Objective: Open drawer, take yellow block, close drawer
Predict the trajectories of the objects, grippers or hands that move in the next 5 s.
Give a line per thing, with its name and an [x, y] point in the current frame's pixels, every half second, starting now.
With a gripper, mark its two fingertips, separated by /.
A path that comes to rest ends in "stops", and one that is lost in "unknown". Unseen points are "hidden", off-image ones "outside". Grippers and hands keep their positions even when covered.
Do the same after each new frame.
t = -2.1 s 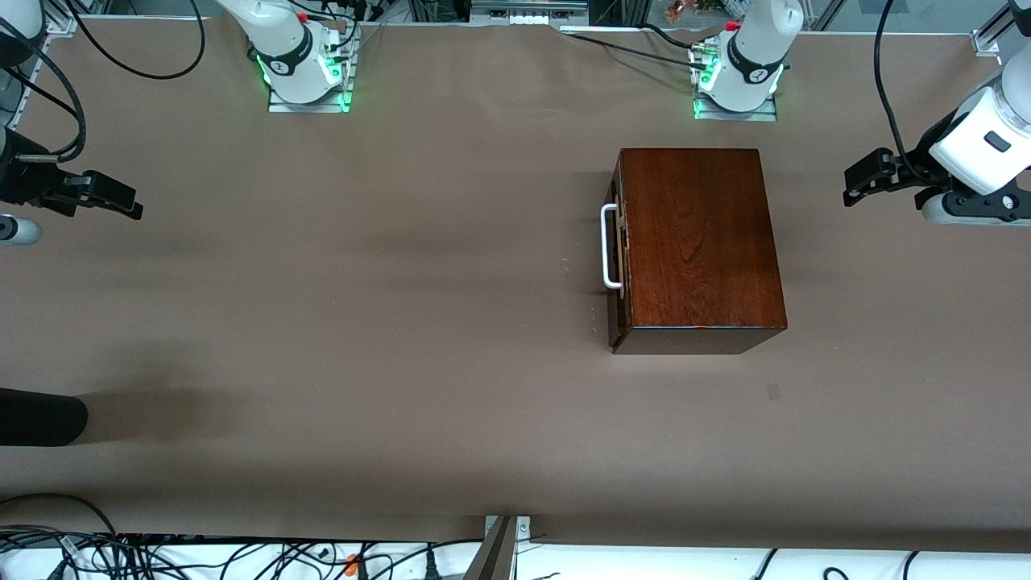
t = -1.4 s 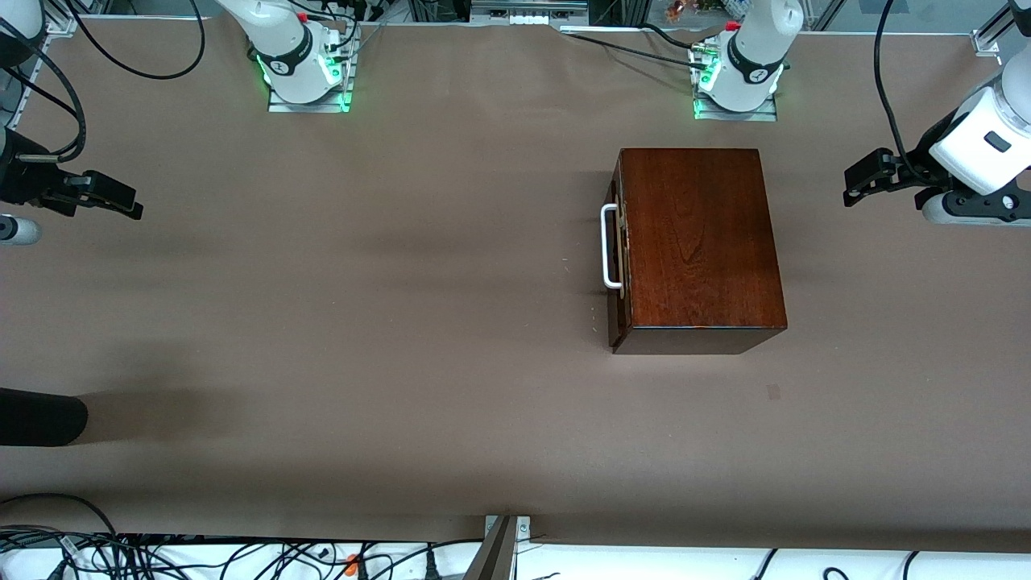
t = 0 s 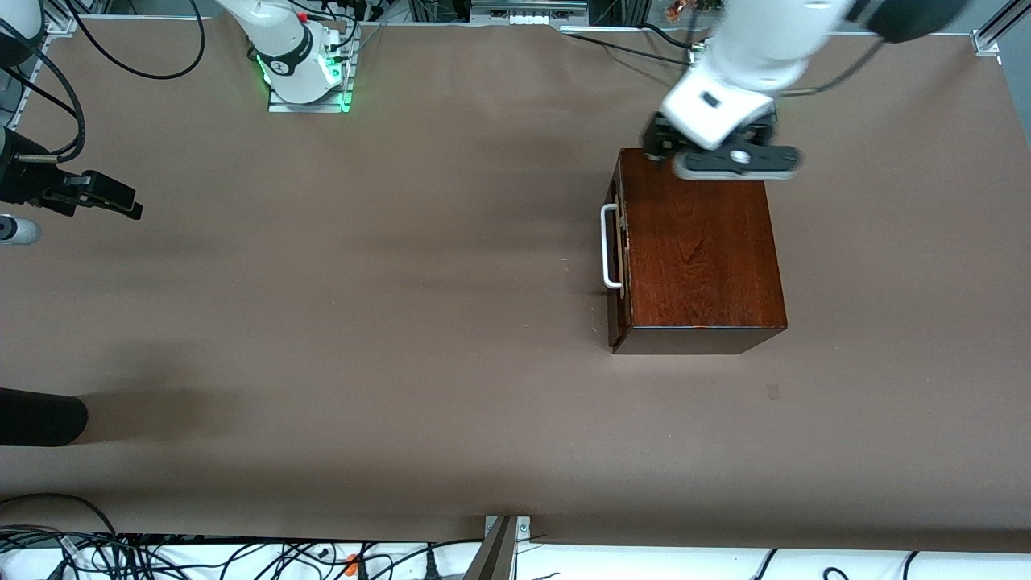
wooden drawer with white handle: [688, 250] [688, 250] [688, 250] [688, 250] [688, 250] [688, 250] [687, 250] [678, 250] [659, 250] [636, 250] [620, 250]
robot's left gripper: [658, 164]/[721, 164] [575, 163]/[632, 162] [568, 210]/[620, 210] [568, 230]/[615, 230] [569, 243]/[615, 241] [567, 246]/[611, 244] [565, 247]/[609, 245] [554, 247]/[597, 244] [532, 247]/[575, 244] [512, 249]/[555, 247] [500, 248]/[543, 245]

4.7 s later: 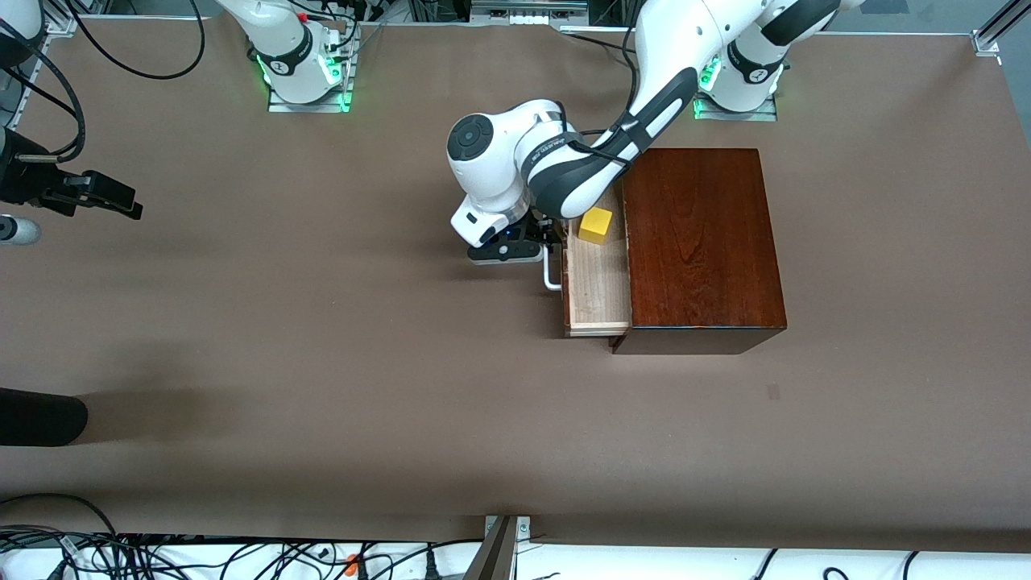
wooden drawer with white handle: [630, 250] [615, 250] [604, 250] stops
yellow block: [594, 224] [582, 222] [567, 222] hidden hidden [567, 222] stops
robot's left gripper: [506, 250]/[549, 247] [493, 246]/[535, 244] [480, 244]/[523, 243] [486, 241]/[534, 237] [565, 242]/[623, 232] [663, 246]/[724, 237] [795, 223]/[861, 222] [831, 214]/[897, 219] stops
robot's right gripper: [76, 210]/[137, 213] [76, 210]/[137, 213] [76, 210]/[137, 213] [76, 209]/[137, 213] [84, 211]/[145, 213] [185, 222]/[241, 215] [268, 211]/[321, 221] [382, 190]/[426, 217] [493, 180]/[513, 225] [565, 200]/[555, 248] [588, 196]/[578, 239]

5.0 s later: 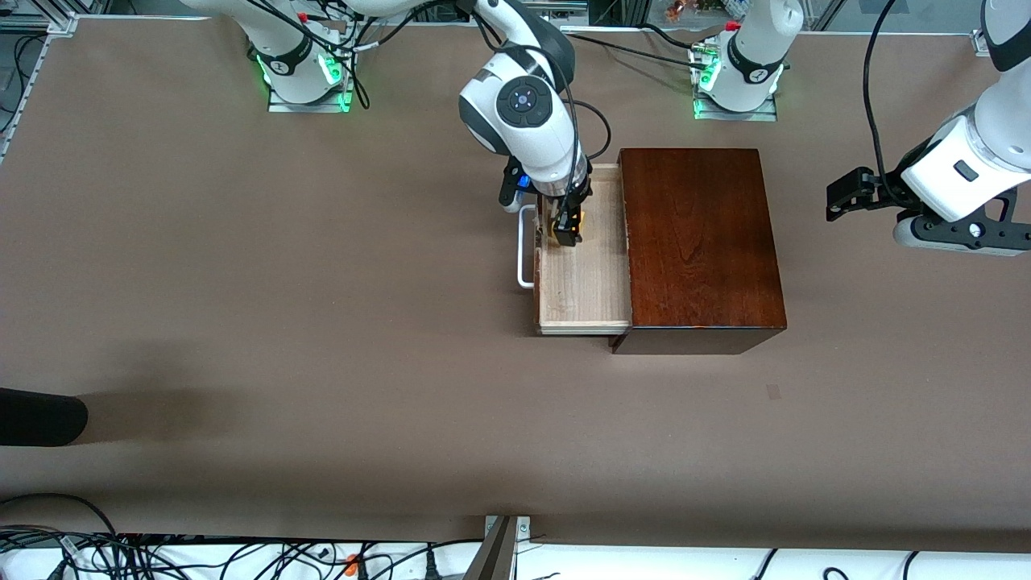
yellow block: [567, 222] [567, 222] [565, 221] [547, 224] [529, 227] [465, 260] [399, 294] [351, 316] [330, 322] [308, 328] [295, 332]
robot's left gripper: [830, 214]/[896, 221] [830, 214]/[896, 221] [830, 214]/[896, 221] [830, 214]/[896, 221] [831, 214]/[897, 221] [820, 210]/[887, 219] [708, 182]/[769, 205] [577, 164]/[622, 201] [524, 161]/[535, 210] [515, 185]/[506, 230] [519, 208]/[509, 251]
robot's right gripper: [587, 197]/[577, 240] [580, 201]/[570, 243] [574, 210]/[569, 237] [575, 215]/[569, 240] [533, 223]/[534, 251] [439, 279]/[449, 305] [383, 299]/[404, 316] [324, 310]/[350, 315] [292, 333]/[317, 332] [283, 332]/[311, 331] [262, 326]/[305, 329]

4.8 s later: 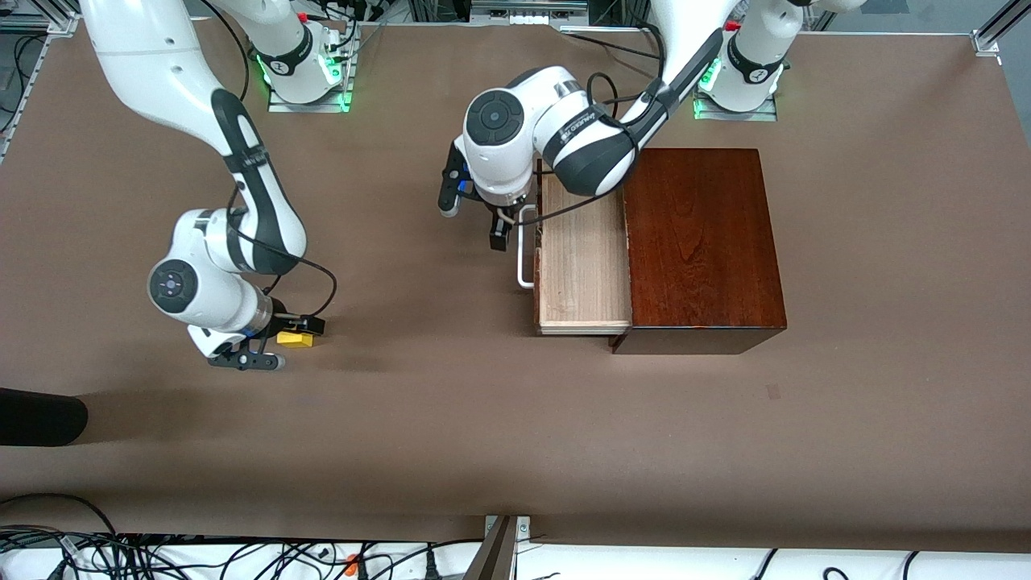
wooden drawer with white handle: [604, 250] [604, 250] [604, 250] [604, 250] [609, 250] [641, 250] [665, 250] [687, 250] stops
robot's left gripper: [512, 197]/[504, 241] [523, 211]/[513, 253] [530, 209]/[521, 251] [533, 208]/[526, 250] [538, 206]/[534, 249] [574, 211]/[573, 255] [593, 214]/[595, 259] [616, 218]/[621, 263] [604, 216]/[614, 259] [556, 193]/[584, 227] [606, 171]/[661, 193]
robot's right gripper: [274, 328]/[315, 331] [219, 309]/[266, 313] [124, 248]/[184, 251] [49, 209]/[115, 213] [44, 192]/[107, 197] [46, 186]/[109, 190] [50, 180]/[112, 184] [47, 178]/[110, 183] [41, 172]/[102, 179] [45, 173]/[106, 179] [51, 174]/[111, 179]

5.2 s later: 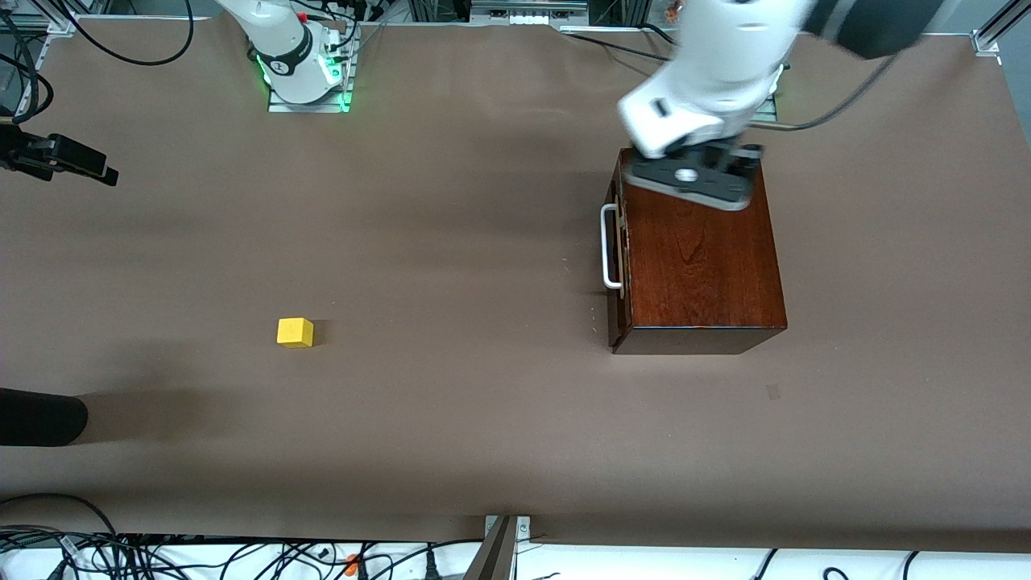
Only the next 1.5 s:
robot's left gripper: [655, 173]/[719, 190] [754, 180]/[823, 189] [833, 193]/[901, 200] [836, 182]/[902, 187]
robot's right gripper: [54, 174]/[113, 179] [52, 176]/[112, 181] [46, 191]/[105, 197] [27, 210]/[87, 218]

